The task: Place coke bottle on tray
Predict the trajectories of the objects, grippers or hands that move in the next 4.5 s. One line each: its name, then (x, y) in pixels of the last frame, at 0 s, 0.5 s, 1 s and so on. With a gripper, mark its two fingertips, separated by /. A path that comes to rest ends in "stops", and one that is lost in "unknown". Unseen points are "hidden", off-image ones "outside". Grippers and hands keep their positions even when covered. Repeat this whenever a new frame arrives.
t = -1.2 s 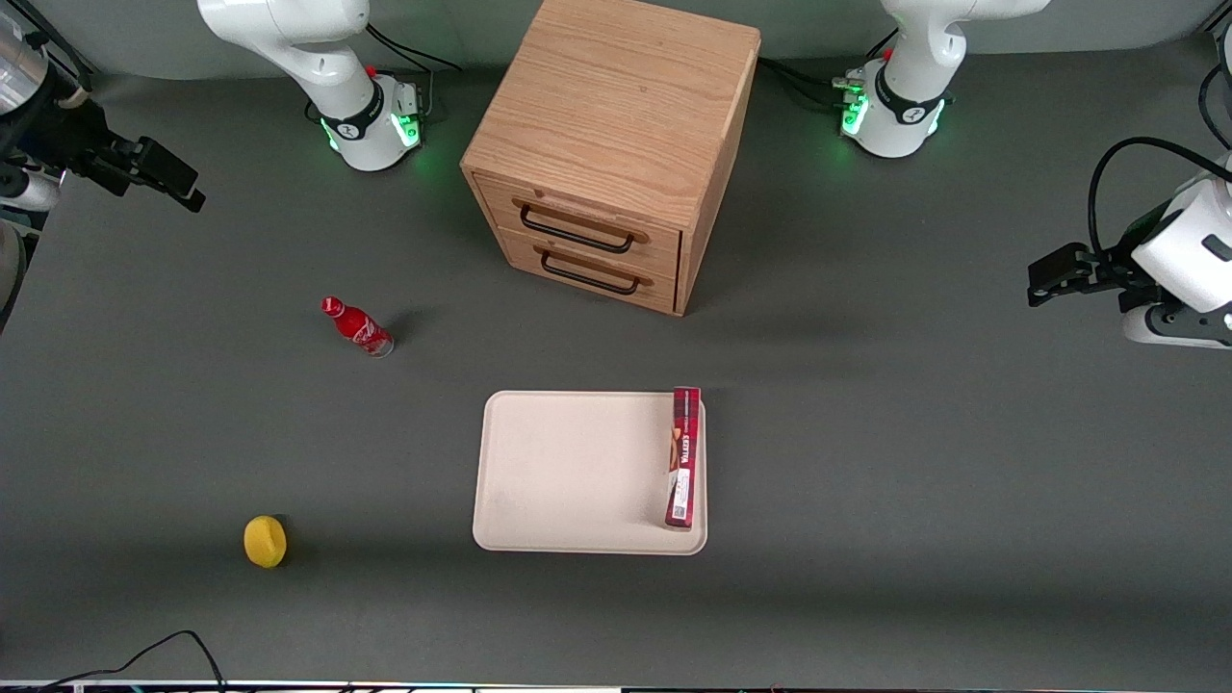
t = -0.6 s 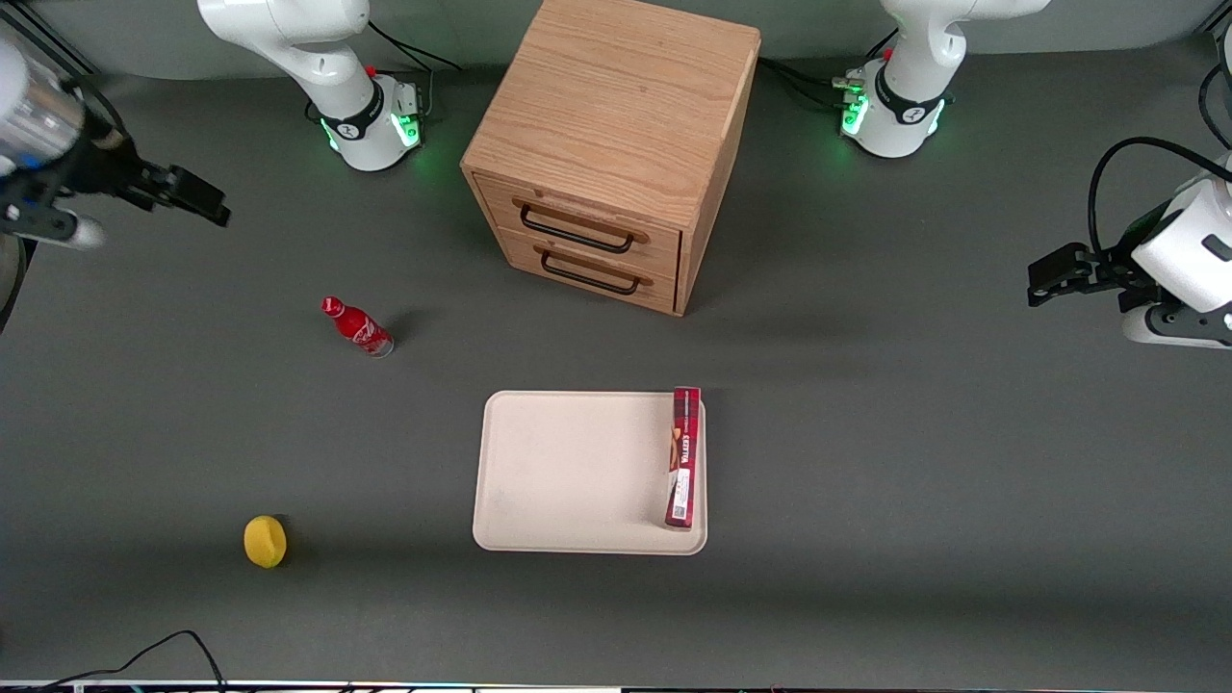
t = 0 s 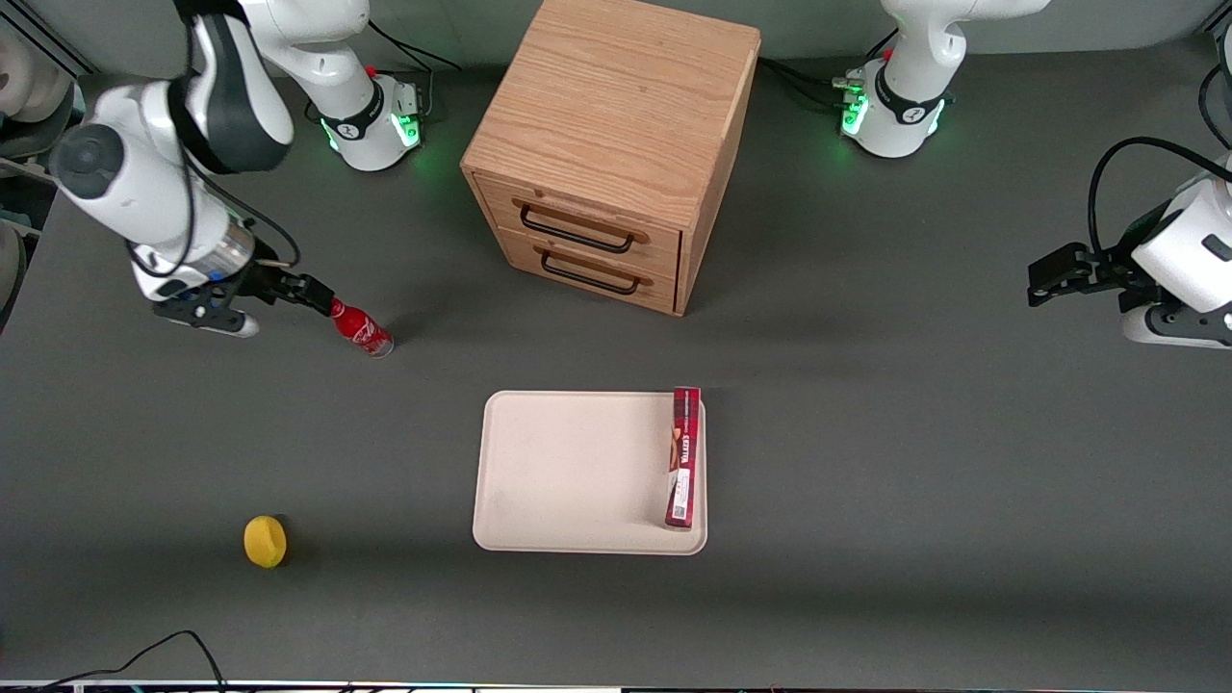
red coke bottle: (360, 329) (359, 329) (337, 321) (314, 314) (324, 332) (462, 451) (488, 480) (493, 492) stops
left gripper: (329, 314)/(335, 296) (354, 317)/(362, 300) (321, 311)/(328, 292) (287, 305)/(295, 285) (291, 328)/(299, 307) (444, 464)/(454, 446) (420, 428)/(430, 408) (363, 361)/(374, 337) (294, 291)/(305, 267) (198, 218)/(206, 202)

